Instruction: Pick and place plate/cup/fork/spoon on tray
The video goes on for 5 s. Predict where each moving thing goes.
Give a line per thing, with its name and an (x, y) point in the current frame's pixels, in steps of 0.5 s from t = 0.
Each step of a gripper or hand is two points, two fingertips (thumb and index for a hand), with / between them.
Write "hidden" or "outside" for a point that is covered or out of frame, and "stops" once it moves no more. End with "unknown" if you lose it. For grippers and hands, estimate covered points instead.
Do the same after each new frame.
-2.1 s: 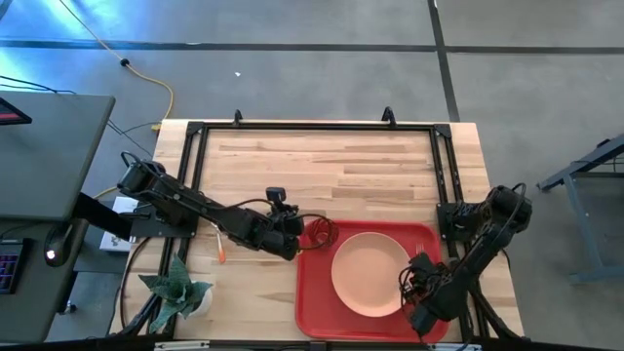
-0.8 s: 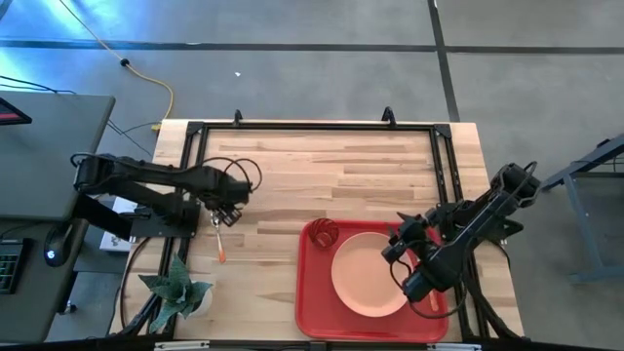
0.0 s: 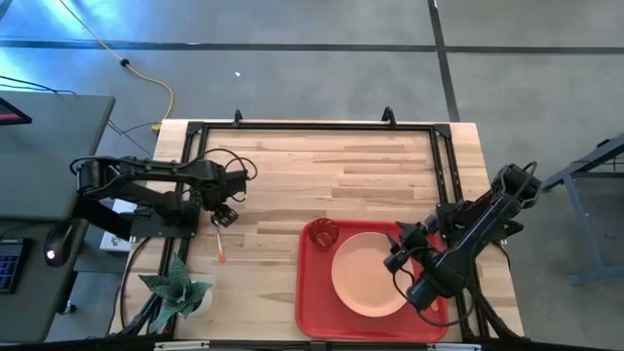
spoon with orange handle: (218, 239) (220, 238) (240, 224) (270, 201) (298, 194) (321, 195) (330, 195) (331, 194) (361, 208) (399, 226) (421, 256)
robot's left gripper: (212, 211)/(219, 218) (221, 225)/(222, 226) (251, 198)/(251, 198) (268, 178)/(268, 178) (292, 174)/(293, 174) (314, 179)/(315, 180) (318, 179)/(318, 180) (319, 178)/(319, 178) (315, 174)/(318, 178) (314, 171)/(321, 181) (317, 183)/(322, 194)
robot's right gripper: (386, 232)/(396, 223) (385, 233)/(395, 224) (380, 228)/(390, 221) (368, 226)/(378, 217) (345, 217)/(355, 206) (329, 215)/(334, 205) (327, 198)/(333, 190) (327, 190)/(328, 188) (333, 195)/(333, 195) (387, 206)/(387, 206) (426, 249)/(426, 249)

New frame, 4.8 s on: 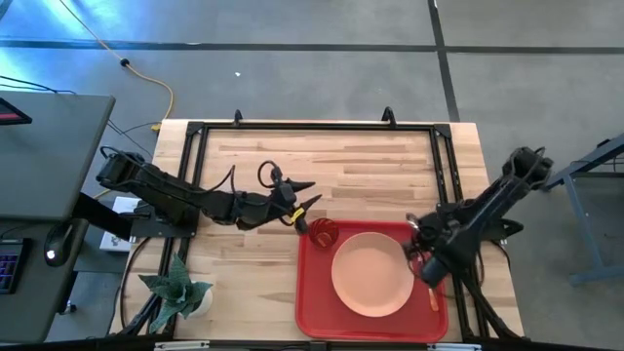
spoon with orange handle: (421, 237) (421, 265) hidden hidden (429, 279) stops
robot's left gripper: (316, 183)/(322, 194) (316, 180)/(322, 191) (317, 180)/(322, 191) (317, 180)/(322, 191) (318, 189)/(321, 199) (323, 187)/(325, 196) (319, 189)/(319, 194) (275, 180)/(275, 184) (259, 177)/(260, 180) (262, 174)/(262, 175) (259, 183)/(259, 183)
robot's right gripper: (418, 234)/(418, 234) (422, 267)/(422, 267) (432, 276)/(433, 276) (426, 274)/(432, 271) (396, 235)/(398, 232) (373, 210)/(373, 210) (366, 203)/(366, 203) (388, 192)/(388, 192) (421, 179)/(421, 179) (400, 196)/(400, 196) (393, 197)/(393, 197)

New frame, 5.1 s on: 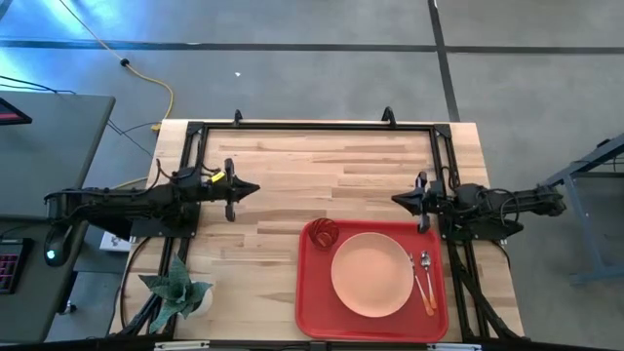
robot's left gripper: (260, 187)/(260, 187) (248, 185)/(248, 185) (244, 174)/(244, 174) (248, 196)/(248, 197) (248, 198)/(248, 198) (249, 192)/(249, 192) stops

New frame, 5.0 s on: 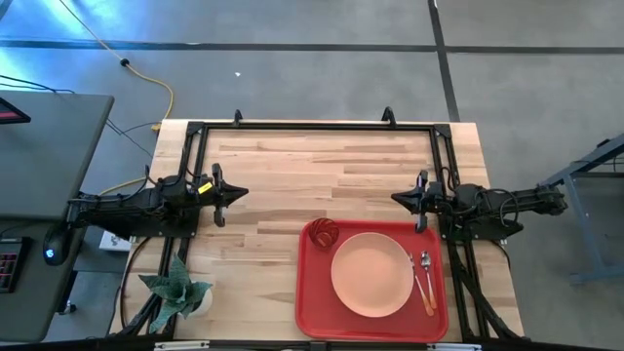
human hand: outside outside outside outside (0, 292)/(6, 278) (17, 259)/(44, 236) (28, 248)/(57, 226) stops

